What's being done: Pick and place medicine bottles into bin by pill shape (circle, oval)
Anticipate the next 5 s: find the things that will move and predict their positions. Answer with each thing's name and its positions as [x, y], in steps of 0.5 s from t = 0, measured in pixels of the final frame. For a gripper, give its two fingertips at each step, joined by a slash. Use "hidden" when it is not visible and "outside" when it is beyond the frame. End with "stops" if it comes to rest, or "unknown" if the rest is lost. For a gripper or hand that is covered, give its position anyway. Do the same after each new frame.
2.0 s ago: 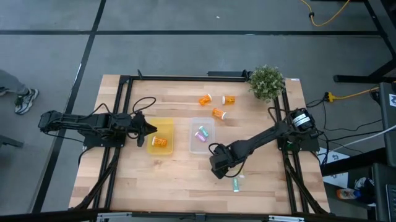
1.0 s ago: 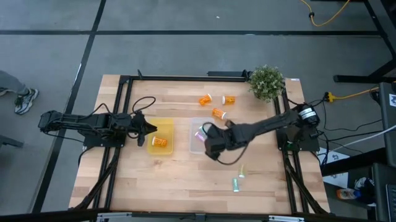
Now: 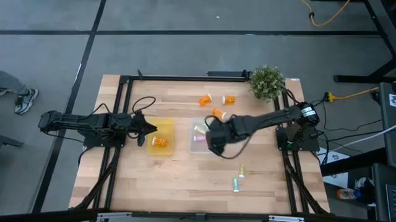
small gold bottle: [241, 171] hidden hidden hidden hidden hidden hidden hidden hidden [207, 147] [207, 147]
robot's right gripper: [218, 139]/[224, 132] [242, 165]/[249, 159] [241, 172]/[250, 173] [239, 168]/[248, 170] [237, 167]/[245, 168] [238, 171]/[243, 170] [229, 153]/[232, 152] [204, 139]/[207, 136] [200, 134]/[205, 131] [210, 153]/[216, 150] [230, 179]/[235, 178]

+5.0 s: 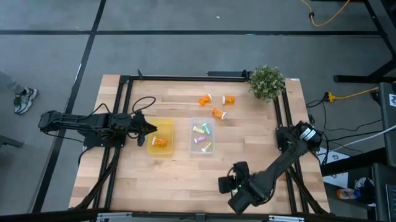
robot's right gripper: [230, 179]/[235, 178] [234, 184]/[239, 185] [236, 185]/[242, 185] [234, 185]/[240, 186] [233, 187]/[239, 187] [232, 186]/[240, 185] [231, 184]/[239, 184] [232, 183]/[236, 183] [216, 158]/[220, 157] [207, 136]/[211, 134] [199, 132]/[203, 129]

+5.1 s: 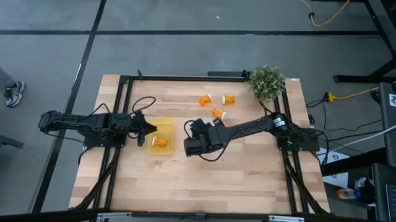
robot's right gripper: [199, 129]/[202, 127] [194, 124]/[198, 121] [196, 126]/[201, 123] [204, 123]/[209, 120] [213, 98]/[217, 94] [217, 98]/[219, 93] [208, 94]/[211, 89] [201, 93]/[203, 84] [193, 90]/[196, 81] [204, 96]/[204, 87] [204, 103]/[202, 94]

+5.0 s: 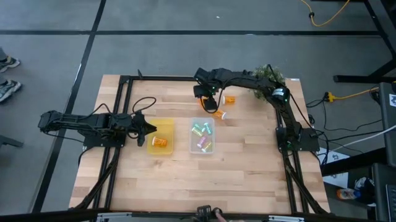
orange pill bottle: [205, 99] [206, 99] [199, 104] [190, 111] [182, 118] [164, 138] [162, 141] [159, 134] stops
robot's right gripper: [204, 102]/[203, 94] [204, 105]/[203, 97] [207, 105]/[206, 98] [204, 99]/[204, 94] [185, 119]/[183, 113] [166, 143]/[163, 137] [162, 146]/[158, 139] [164, 138]/[161, 128] [207, 111]/[207, 102] [234, 111]/[236, 102] [226, 119]/[227, 111]

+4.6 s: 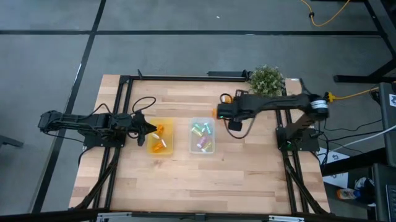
orange pill bottle: [228, 100] hidden hidden hidden hidden hidden hidden [189, 101] [170, 125] [168, 129] [164, 133]
robot's right gripper: [234, 113]/[236, 104] [225, 118]/[227, 110] [226, 106]/[229, 99] [228, 105]/[229, 98] [228, 108]/[228, 101] [228, 107]/[229, 100] [222, 98]/[223, 93] [184, 102]/[184, 96] [168, 131]/[168, 125] [167, 134]/[166, 127] [164, 138]/[163, 131]

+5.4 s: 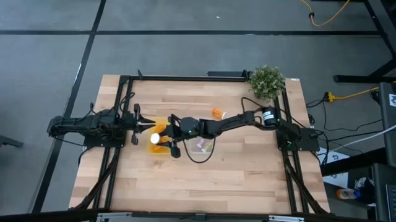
robot's right gripper: [157, 144]/[156, 137] [156, 146]/[155, 139] [156, 147]/[155, 138] [156, 147]/[155, 138] [166, 142]/[167, 135] [199, 123]/[201, 116] [236, 101]/[241, 96] [250, 95]/[255, 91] [233, 111]/[237, 107] [227, 105]/[231, 101] [224, 106]/[232, 99]

